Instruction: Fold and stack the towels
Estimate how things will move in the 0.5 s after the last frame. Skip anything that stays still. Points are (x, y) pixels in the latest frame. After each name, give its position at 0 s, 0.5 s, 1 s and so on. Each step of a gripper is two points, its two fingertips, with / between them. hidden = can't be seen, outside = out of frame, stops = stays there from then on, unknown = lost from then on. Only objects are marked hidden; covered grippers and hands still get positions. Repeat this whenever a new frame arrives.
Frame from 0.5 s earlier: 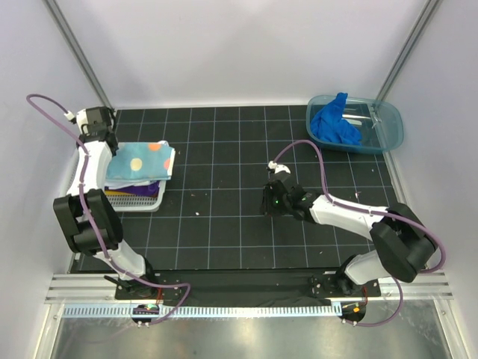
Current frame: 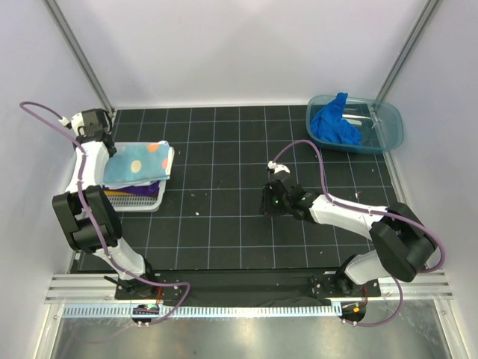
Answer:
robot's left gripper: (96, 163)/(104, 156) (115, 158)/(131, 147)
robot's right gripper: (261, 210)/(266, 210) (253, 202)/(267, 201)

